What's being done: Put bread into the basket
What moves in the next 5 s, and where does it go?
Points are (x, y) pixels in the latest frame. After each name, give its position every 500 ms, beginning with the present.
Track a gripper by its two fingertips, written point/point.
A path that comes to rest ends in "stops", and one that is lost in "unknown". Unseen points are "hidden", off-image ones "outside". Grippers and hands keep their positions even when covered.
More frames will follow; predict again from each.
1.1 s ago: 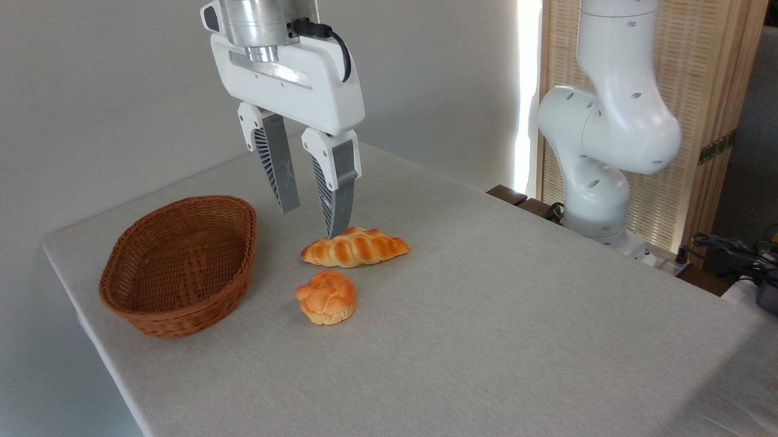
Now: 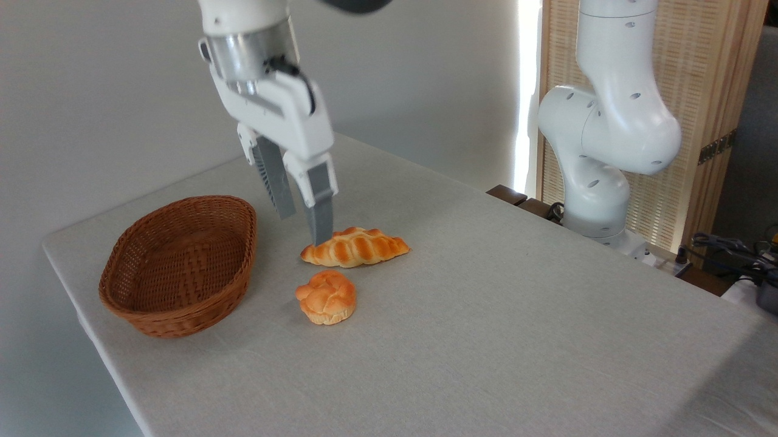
round bread roll: (327, 297) (327, 297) (327, 297) (326, 296) (276, 293) (226, 291) (176, 288) stops
white robot gripper with grey fingers: (288, 216)/(322, 243) (300, 268)/(326, 299) (319, 288)/(339, 317) (321, 289)/(331, 303) (276, 282)/(282, 296) (230, 274)/(234, 288) (185, 267)/(186, 280) (226, 233)/(254, 262) (263, 205)/(303, 235) (280, 204)/(319, 234) (280, 204)/(320, 234)

